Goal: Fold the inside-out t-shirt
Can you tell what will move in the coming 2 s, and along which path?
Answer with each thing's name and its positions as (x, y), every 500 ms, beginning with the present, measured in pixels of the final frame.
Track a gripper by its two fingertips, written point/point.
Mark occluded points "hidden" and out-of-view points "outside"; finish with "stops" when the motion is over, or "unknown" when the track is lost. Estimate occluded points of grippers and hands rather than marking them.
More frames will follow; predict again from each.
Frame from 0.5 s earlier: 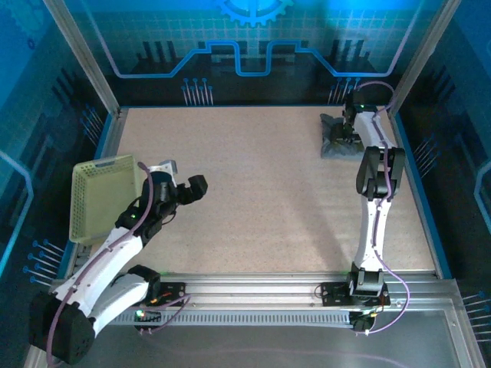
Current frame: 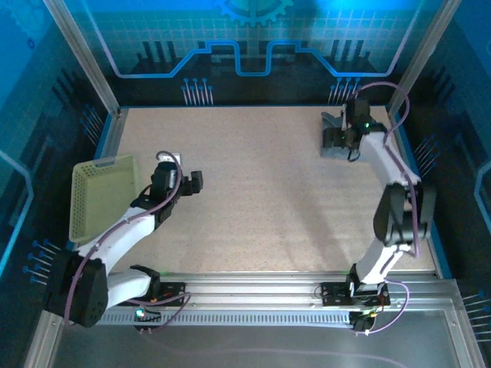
robot's right gripper: (330, 141)/(357, 142) (319, 174)/(345, 173) (323, 160)/(350, 159) (321, 174)/(347, 171) (318, 175)/(344, 172)

